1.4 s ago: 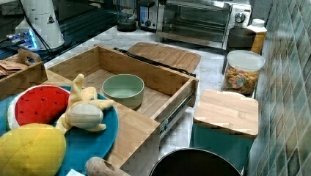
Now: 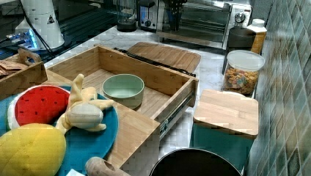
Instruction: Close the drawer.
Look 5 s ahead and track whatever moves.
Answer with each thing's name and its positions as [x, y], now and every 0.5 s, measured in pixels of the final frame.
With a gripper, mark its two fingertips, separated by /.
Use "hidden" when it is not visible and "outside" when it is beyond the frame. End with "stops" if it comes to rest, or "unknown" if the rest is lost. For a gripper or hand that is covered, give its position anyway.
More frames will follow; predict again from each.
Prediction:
wooden drawer with black handle: [126, 88] [126, 88] [126, 88] [126, 88] [126, 88] [124, 90] [114, 96] [96, 108] [84, 116] [72, 124] [69, 126]
light green bowl: [123, 91] [123, 91] [123, 91] [123, 91] [123, 91] [121, 93] [110, 100] [94, 110] hidden hidden hidden
black robot gripper: [173, 31]/[176, 30] [169, 44]/[172, 43] [166, 57]/[169, 55] [162, 67]/[165, 66] [160, 66]/[163, 65] [156, 67]/[159, 66] [147, 72]/[150, 71] [134, 83]/[137, 81] [124, 91]/[127, 89] [113, 99]/[116, 97] [111, 101]/[114, 98]

